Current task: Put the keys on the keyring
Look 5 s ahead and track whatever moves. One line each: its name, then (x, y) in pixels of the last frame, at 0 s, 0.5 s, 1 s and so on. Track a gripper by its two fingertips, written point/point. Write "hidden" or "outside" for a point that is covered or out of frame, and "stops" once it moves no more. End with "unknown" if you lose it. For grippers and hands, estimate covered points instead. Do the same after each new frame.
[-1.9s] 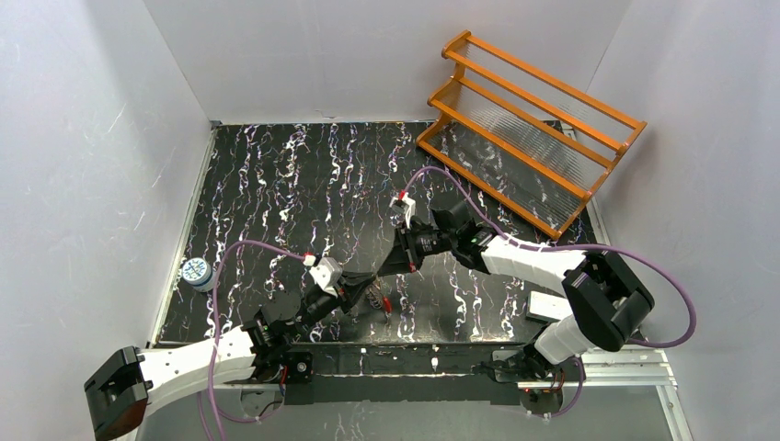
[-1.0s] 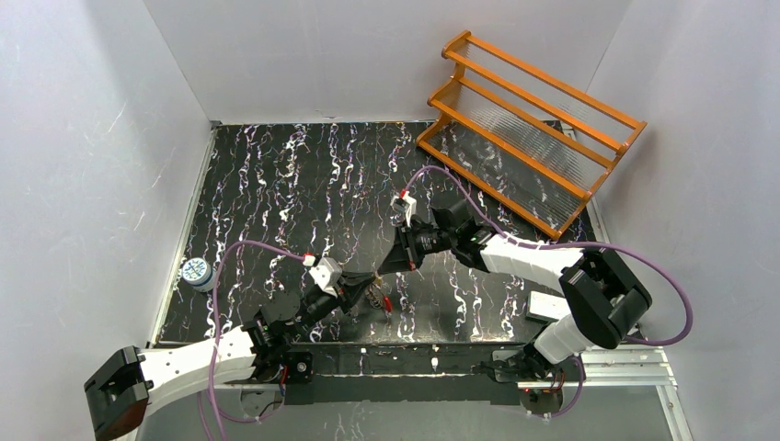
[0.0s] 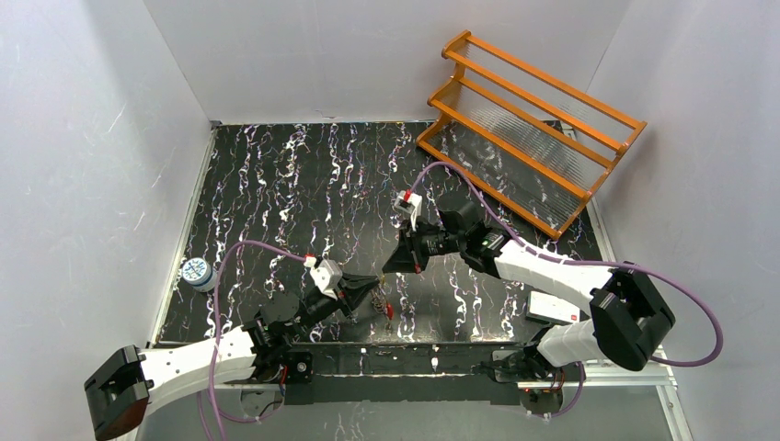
key with yellow tag: (384, 279) (384, 280) (385, 281) (388, 281) (404, 286) (424, 274) (422, 283) (421, 292) (424, 290) (428, 285) (426, 284)
key with black tag: (377, 305) (378, 305) (378, 306) (378, 306) (374, 303) (375, 305) (387, 291) (399, 276) (401, 268) (399, 262) (397, 262)
robot's left gripper: (379, 279)/(379, 279) (379, 279)/(379, 279) (379, 279)/(379, 279) (379, 279)/(379, 279) (380, 275)/(380, 275) (392, 266)/(393, 267) (369, 261)/(397, 266) (374, 297)/(384, 295) (367, 279)/(375, 280) (346, 270)/(371, 272) (347, 262)/(368, 260)
robot's right gripper: (383, 268)/(383, 268) (382, 272)/(382, 272) (381, 275)/(381, 275) (385, 272)/(385, 272) (405, 274)/(405, 274) (427, 265)/(427, 265) (425, 277)/(425, 277) (426, 296)/(426, 296) (429, 277)/(443, 274) (412, 284)/(422, 281) (382, 302)/(388, 299)

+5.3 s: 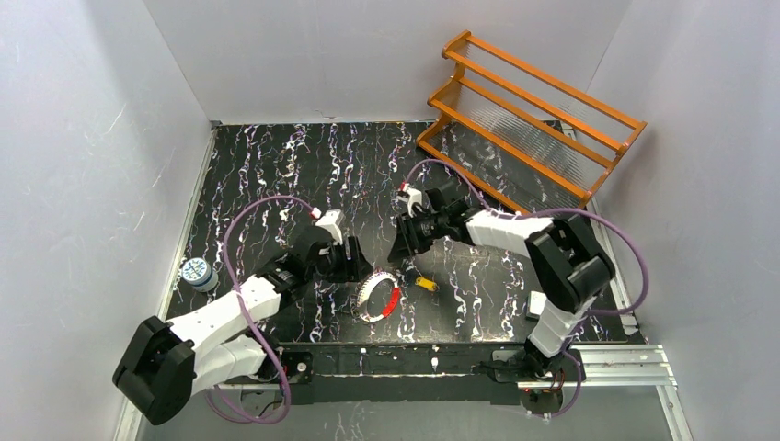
large metal keyring with red grip: (378, 296) (378, 298) (379, 301) (379, 301) (378, 301) (378, 302) (378, 306) (378, 308) (378, 308) (377, 309) (373, 315)
key with black tag: (396, 262) (402, 269) (407, 276) (407, 277) (406, 276) (406, 275) (406, 275) (406, 275) (406, 275) (405, 278) (403, 287)
robot's left gripper: (355, 268)/(372, 268) (359, 264)/(374, 269) (364, 260)/(376, 271) (362, 261)/(374, 268) (356, 266)/(369, 271) (352, 273)/(365, 274) (351, 274)/(365, 275) (351, 273)/(364, 274) (352, 272)/(365, 275) (361, 272)/(372, 274) (375, 273)/(384, 275)
robot's right gripper: (388, 259)/(395, 256) (398, 274)/(400, 274) (399, 276)/(404, 273) (393, 279)/(400, 273) (387, 270)/(394, 264) (380, 273)/(384, 270) (382, 275)/(384, 273) (380, 278)/(380, 278) (377, 271)/(382, 267) (391, 274)/(395, 272) (398, 302)/(399, 301)

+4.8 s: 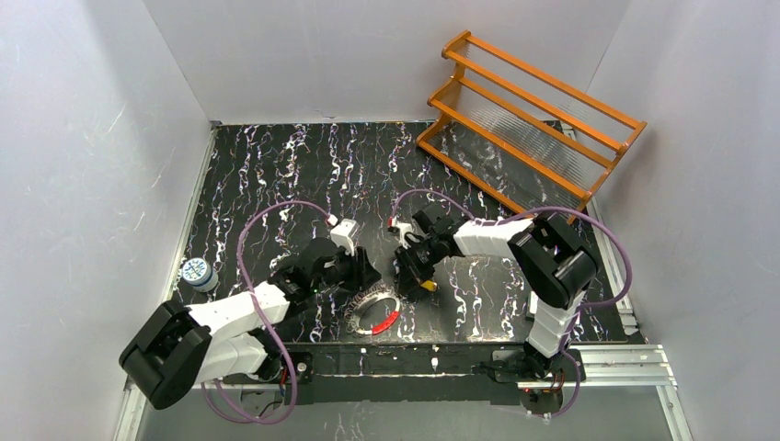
robot's left gripper: (372, 272)/(381, 275) (379, 272)/(388, 274) (370, 277)/(377, 279) (382, 282)/(387, 283) (384, 289)/(389, 290) (386, 285)/(390, 286) (375, 278)/(381, 279) stops
robot's right gripper: (398, 295)/(399, 294) (393, 287)/(396, 285) (387, 284)/(390, 283) (393, 294)/(393, 294) (394, 291)/(395, 291) (393, 290)/(396, 289) (380, 283)/(384, 281) (388, 296)/(392, 293) (389, 295)/(394, 291) (387, 290)/(391, 286) (384, 294)/(388, 290)

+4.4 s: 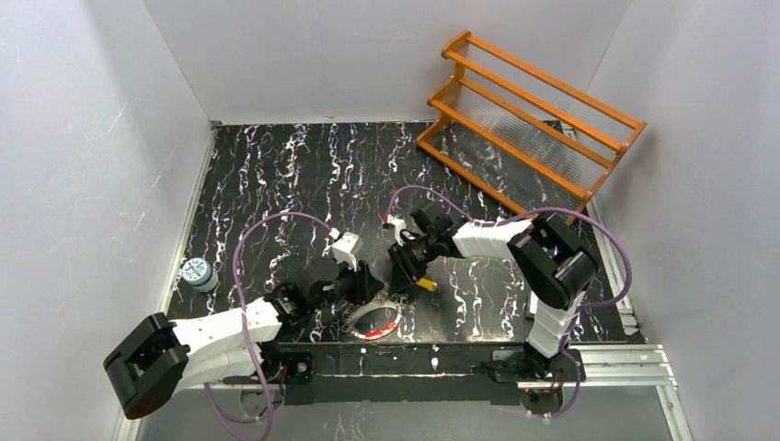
large metal keyring with red grip: (374, 319) (373, 315) (373, 311) (372, 307) (372, 299) (375, 297) (378, 297) (379, 300) (382, 298) (384, 297) (398, 296)
robot's right gripper: (389, 291)/(393, 288) (384, 294)/(388, 289) (385, 295)/(385, 295) (385, 284)/(385, 284) stops

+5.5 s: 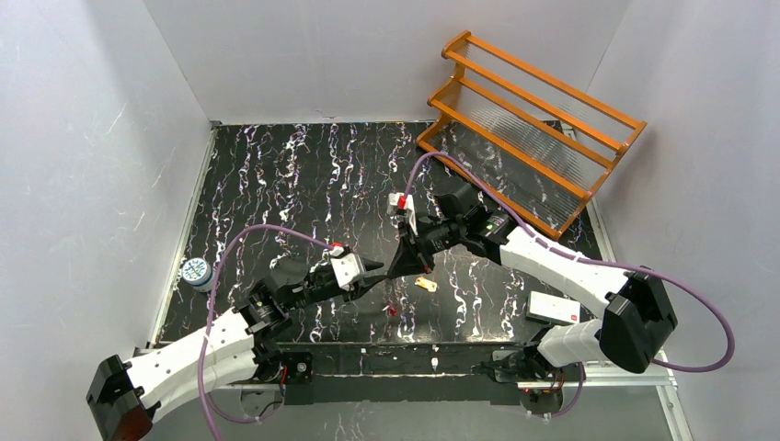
large metal keyring with red grip: (391, 296) (385, 295) (387, 290) (390, 289) (389, 290) (378, 278) (379, 281) (381, 280) (382, 285) (384, 288) (389, 288)
key with black tag: (388, 309) (377, 305) (380, 301) (385, 302) (384, 301) (368, 287) (373, 292) (383, 292) (377, 294) (377, 299) (385, 301)
robot's left gripper: (386, 268)/(388, 275) (380, 269)/(384, 278) (387, 272)/(390, 280) (389, 274)/(389, 274) (387, 274)/(387, 274) (378, 267)/(378, 267) (378, 266)/(378, 266) (377, 265)/(377, 265) (368, 256)/(373, 266) (373, 263)/(377, 273) (380, 270)/(381, 273)
robot's right gripper: (387, 275)/(387, 275) (385, 271)/(385, 271) (384, 269)/(384, 269) (385, 270)/(385, 270) (385, 272)/(385, 260) (391, 265)/(392, 240) (381, 269)/(380, 256) (377, 264)/(377, 263) (385, 267)/(385, 267) stops

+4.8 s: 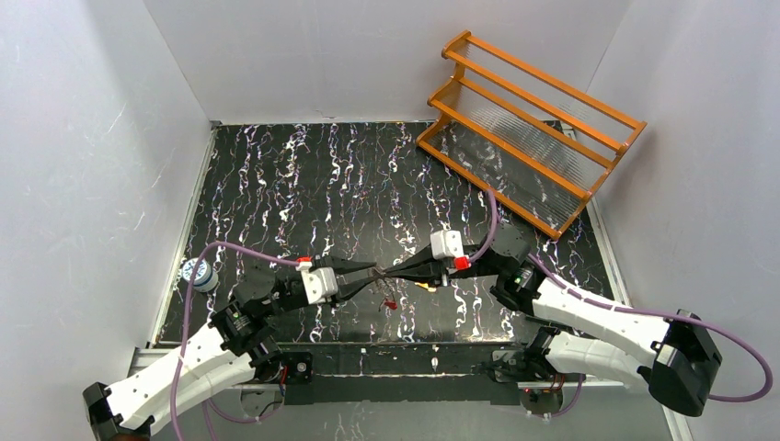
large metal keyring with red grip: (386, 289) (396, 287) (395, 287) (391, 286) (382, 274) (372, 272) (371, 275) (367, 277) (364, 279) (367, 279) (374, 281)
key with black tag: (383, 302) (391, 300) (394, 299) (391, 301) (388, 282) (382, 280) (381, 283) (380, 286) (377, 287) (375, 289) (370, 294)
robot's left gripper: (377, 266)/(379, 274) (383, 272)/(383, 272) (381, 270)/(382, 271) (384, 270)/(384, 270) (376, 261)/(376, 261) (371, 255)/(371, 255) (369, 259)/(369, 259) (369, 259)/(369, 259) (368, 261)/(368, 261) (364, 256)/(367, 263) (360, 267)/(364, 274)
robot's right gripper: (383, 273)/(383, 273) (384, 270)/(384, 270) (385, 271)/(385, 271) (385, 270)/(385, 270) (390, 281)/(392, 247) (380, 268)/(381, 242) (369, 254)/(369, 242) (369, 257)/(369, 255) (367, 259)/(367, 256) (371, 257)/(371, 257) (377, 267)/(377, 267)

